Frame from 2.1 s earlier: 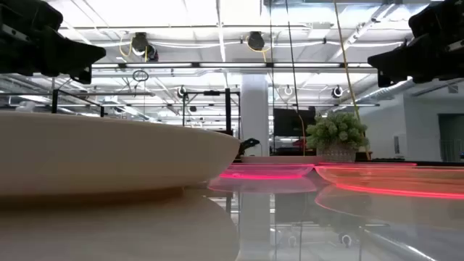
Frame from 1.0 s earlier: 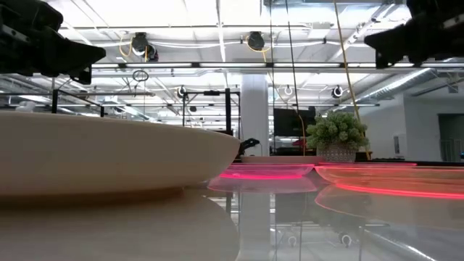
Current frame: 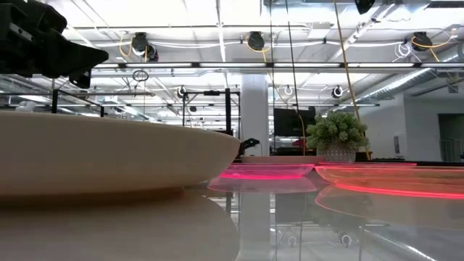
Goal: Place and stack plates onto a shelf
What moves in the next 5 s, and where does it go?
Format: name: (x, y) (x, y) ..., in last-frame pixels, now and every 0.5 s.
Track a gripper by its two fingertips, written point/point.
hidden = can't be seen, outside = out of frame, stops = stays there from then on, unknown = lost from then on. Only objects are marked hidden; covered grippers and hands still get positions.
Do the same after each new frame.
robot's left gripper: (106, 56)/(106, 56) (105, 24)/(105, 24) outside outside (138, 7)/(138, 7) (138, 7)/(138, 7) (138, 7)/(138, 7) (138, 7)/(138, 7) (138, 7)/(138, 7) (138, 7)/(138, 7) (152, 17)/(147, 11)
robot's right gripper: outside outside outside (304, 13)/(304, 13) (309, 52)/(309, 53) (320, 97)/(316, 98) (319, 146)/(312, 144) (319, 172)/(305, 165) (311, 168)/(311, 168) (307, 162)/(306, 162) (306, 132)/(306, 132)

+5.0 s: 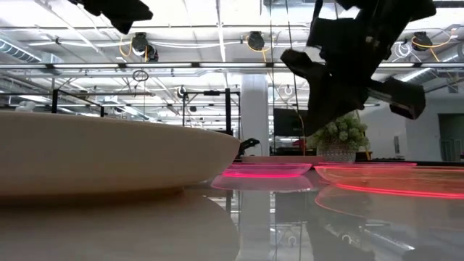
translucent pink plate: (262, 170) (262, 170) (262, 171) (264, 165) (254, 139) (239, 93) (232, 74) (233, 76) (232, 76) (230, 77) (228, 78)
robot's left gripper: (152, 17)/(147, 11) (158, 18)/(153, 11) (157, 18)/(152, 12) (157, 18)/(152, 12) (157, 18)/(152, 12) (170, 23)/(157, 17) (192, 36)/(172, 42) (197, 66)/(186, 77) (195, 76)/(189, 80) (191, 71)/(191, 71) (190, 73)/(189, 74)
robot's right gripper: (306, 132)/(306, 132) (314, 166)/(301, 158) (309, 173)/(305, 170) (305, 173)/(304, 173) (291, 131)/(291, 131) (271, 86)/(271, 86) (260, 63)/(260, 63) (266, 67)/(266, 67) (267, 66)/(267, 66) (267, 67)/(267, 67) (243, 29)/(236, 31)

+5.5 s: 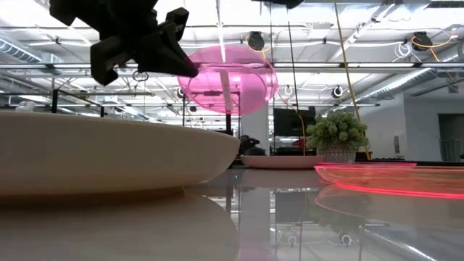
translucent pink plate: (227, 80) (211, 54) (196, 40) (186, 75) (175, 104) (135, 125) hidden hidden hidden hidden hidden
robot's left gripper: (196, 71)/(195, 72) (184, 23)/(184, 24) (179, 37)/(179, 37) (175, 70)/(175, 70) (166, 100)/(165, 101) (136, 121)/(136, 121) (121, 133)/(121, 135) (121, 136)/(122, 139) (136, 130)/(137, 132) (150, 107)/(150, 107) (156, 92)/(156, 91)
robot's right gripper: outside (269, 5)/(263, 15) (269, 6)/(263, 16) (269, 6)/(263, 15) (269, 5)/(263, 15) (269, 7)/(263, 16) (269, 7)/(263, 16) (269, 7)/(263, 16) (277, 35)/(274, 41) (290, 94)/(290, 94) (295, 138)/(293, 134)

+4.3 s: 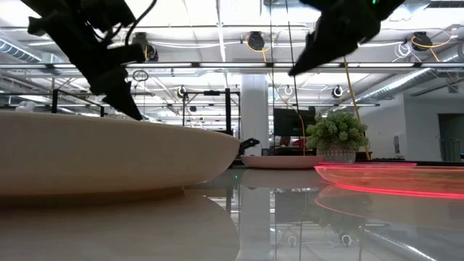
opaque pale pink plate: (282, 162) (282, 162) (282, 162) (282, 159) (283, 157) (281, 120) (264, 83) (244, 46) (218, 26) (193, 40) (183, 63)
robot's left gripper: (141, 118)/(141, 119) (152, 99)/(152, 98) (157, 91)/(157, 90) (157, 91)/(157, 90) (156, 91)/(156, 91) (155, 92)/(155, 91) (157, 90)/(156, 89) (155, 89)/(155, 88) (150, 85)/(149, 83) (146, 84)/(145, 81) (145, 85)/(144, 83)
robot's right gripper: (289, 74)/(288, 75) (298, 124)/(296, 121) (295, 157)/(293, 151) (297, 167)/(296, 166) (286, 156)/(286, 156) (277, 120)/(277, 120) (268, 58)/(268, 58) (251, 18)/(251, 18) (210, 14)/(210, 14) (189, 30)/(189, 30) (181, 62)/(181, 62)

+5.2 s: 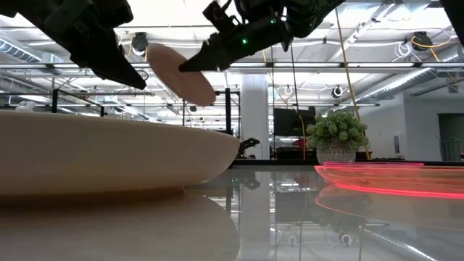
opaque pale pink plate: (181, 74) (185, 101) (188, 123) (191, 127) hidden hidden hidden hidden hidden hidden hidden
robot's left gripper: (145, 86)/(143, 84) (144, 86)/(143, 84) (144, 86)/(143, 84) (144, 86)/(143, 84) (144, 86)/(142, 84) (140, 88)/(138, 85) (146, 86)/(146, 85) (162, 97)/(163, 99) (179, 129)/(179, 132) (185, 139)/(186, 142) (185, 139)/(186, 142)
robot's right gripper: (181, 69)/(181, 69) (184, 96)/(184, 96) (187, 111)/(187, 111) (188, 113)/(188, 112) (186, 112)/(187, 111) (198, 129)/(198, 127) (191, 112)/(191, 111) (226, 43)/(225, 43) (263, 57)/(262, 57) stops

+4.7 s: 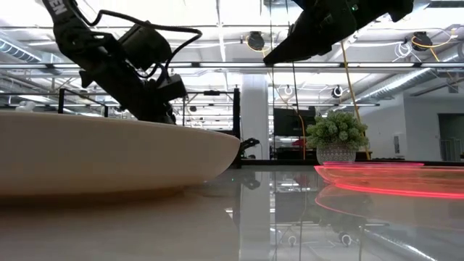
robot's left gripper: (185, 139)/(186, 142) (186, 132)/(187, 135) (144, 99)/(141, 97) (30, 127)/(18, 123) outside (2, 152)/outside outside outside outside outside (5, 126)/(5, 126)
robot's right gripper: (264, 58)/(263, 58) (264, 58)/(264, 59) (265, 59)/(264, 60) (266, 61)/(266, 62) (267, 61)/(266, 61) (271, 66)/(270, 67) stops

